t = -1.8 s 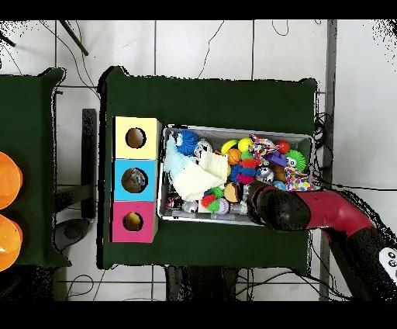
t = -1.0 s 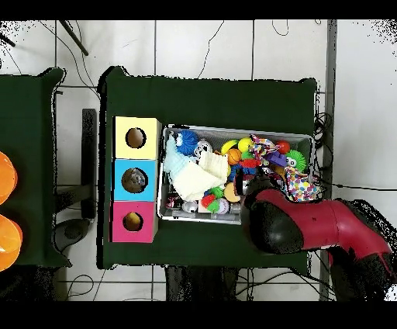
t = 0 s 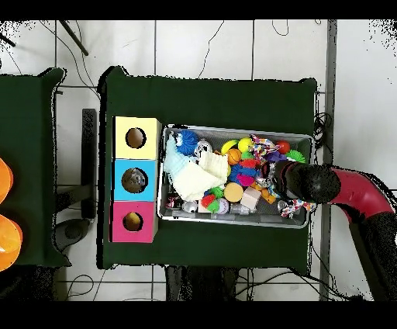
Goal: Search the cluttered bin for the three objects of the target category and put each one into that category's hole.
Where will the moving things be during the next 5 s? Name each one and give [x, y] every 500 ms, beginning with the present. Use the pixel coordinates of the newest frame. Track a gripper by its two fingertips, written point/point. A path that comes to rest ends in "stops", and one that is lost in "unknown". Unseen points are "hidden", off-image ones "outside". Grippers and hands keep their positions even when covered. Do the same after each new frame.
purple spiky ball: [267, 155] [266, 154] [266, 154] [272, 158] [271, 163] [264, 170] [260, 173] [256, 176] [247, 172] [236, 163] [237, 165]
polka-dot cloth: [299, 197] [300, 199] [300, 199] [299, 199] [298, 195] [297, 189] [298, 189] [299, 189] stops
crushed silver can: [265, 176] [264, 177] [264, 178] [265, 180] [265, 184] [266, 190] [266, 191] hidden hidden hidden [266, 194]
purple block: [277, 158] [276, 157] [276, 157] [277, 159] [277, 163] [276, 169] hidden hidden [269, 176] stops
robot gripper: [263, 178]/[267, 161] [262, 172]/[265, 158] [263, 171]/[265, 159] [269, 172]/[271, 163] [268, 177]/[270, 168] [262, 184]/[264, 176] [258, 186]/[260, 178] [255, 189]/[257, 179] [253, 196]/[255, 181] [253, 200]/[256, 181] [260, 198]/[263, 179]

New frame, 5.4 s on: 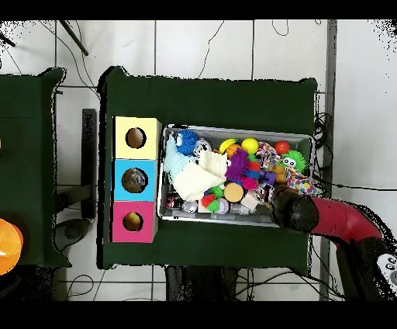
polka-dot cloth: [302, 189] [303, 189] [305, 192] [305, 192] [305, 192] [305, 192] [305, 192] [305, 192] [296, 188] [283, 182] [276, 176]
crushed silver can: [265, 194] [269, 193] [272, 193] [272, 193] [272, 193] [272, 193] [272, 192] [272, 192] [264, 187] [252, 182] [246, 181]
purple block: [268, 177] [270, 177] [270, 176] [270, 176] [270, 176] [270, 176] [270, 176] [270, 176] [267, 171] [260, 164] [255, 159]
robot gripper: [264, 205]/[269, 186] [275, 206]/[281, 188] [282, 207]/[288, 190] [282, 207]/[288, 190] [283, 205]/[288, 192] [284, 201]/[287, 196] [284, 201]/[286, 197] [284, 201]/[286, 197] [275, 197]/[277, 193] [263, 190]/[265, 186] [255, 184]/[257, 180]

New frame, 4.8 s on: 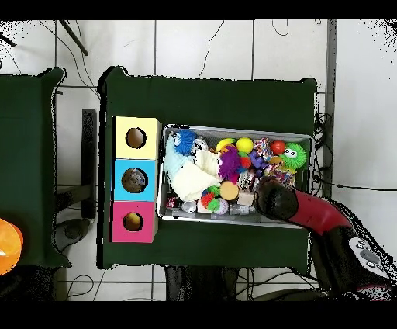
polka-dot cloth: [278, 178] [274, 173] [276, 171] [277, 169] [279, 167] [274, 167] [263, 167] [250, 167] stops
crushed silver can: [247, 181] [243, 181] [250, 181] hidden hidden hidden hidden [266, 184] stops
purple block: [256, 160] [254, 158] [255, 158] [255, 158] [255, 158] [255, 158] [255, 158] [267, 168] stops
robot gripper: [257, 186]/[259, 182] [252, 181]/[254, 177] [252, 180]/[253, 175] [252, 178]/[254, 174] [254, 177]/[256, 173] [249, 181]/[251, 177] [240, 186]/[242, 181] [229, 193]/[233, 180] [228, 198]/[233, 179] [242, 194]/[248, 175] [269, 186]/[276, 167]

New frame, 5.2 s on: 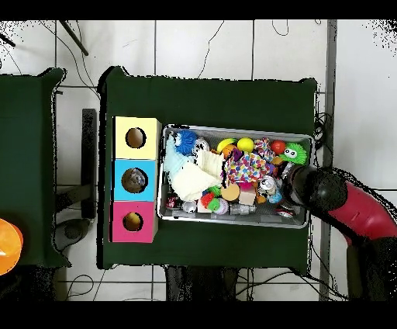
robot gripper: [280, 182]/[288, 164] [280, 170]/[287, 152] [274, 166]/[280, 148] [270, 163]/[277, 145] [270, 163]/[276, 146] [271, 169]/[277, 151] [277, 178]/[284, 161] [283, 190]/[292, 173] [279, 194]/[287, 177] [277, 193]/[284, 176] [268, 190]/[275, 173]

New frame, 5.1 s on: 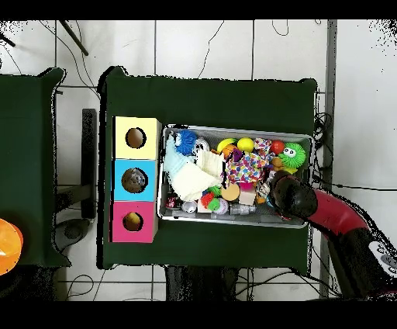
robot gripper: [266, 190]/[274, 173] [265, 189]/[273, 172] [265, 189]/[273, 172] [265, 189]/[273, 172] [267, 188]/[273, 171] [268, 186]/[274, 169] [268, 184]/[275, 167] [269, 184]/[275, 167] [269, 181]/[275, 165] stops

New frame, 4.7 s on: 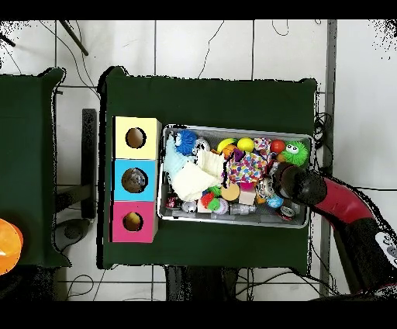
polka-dot cloth: [249, 167] [248, 167] [247, 166] [247, 166] [244, 165] [238, 164] stops
robot gripper: [268, 179]/[274, 163] [268, 180]/[274, 163] [268, 180]/[274, 163] [265, 180]/[271, 162] [259, 181]/[265, 164] [252, 179]/[258, 162] [252, 179]/[258, 161] [256, 178]/[262, 160] [265, 173]/[271, 155] [278, 168]/[284, 150] [284, 171]/[291, 153]

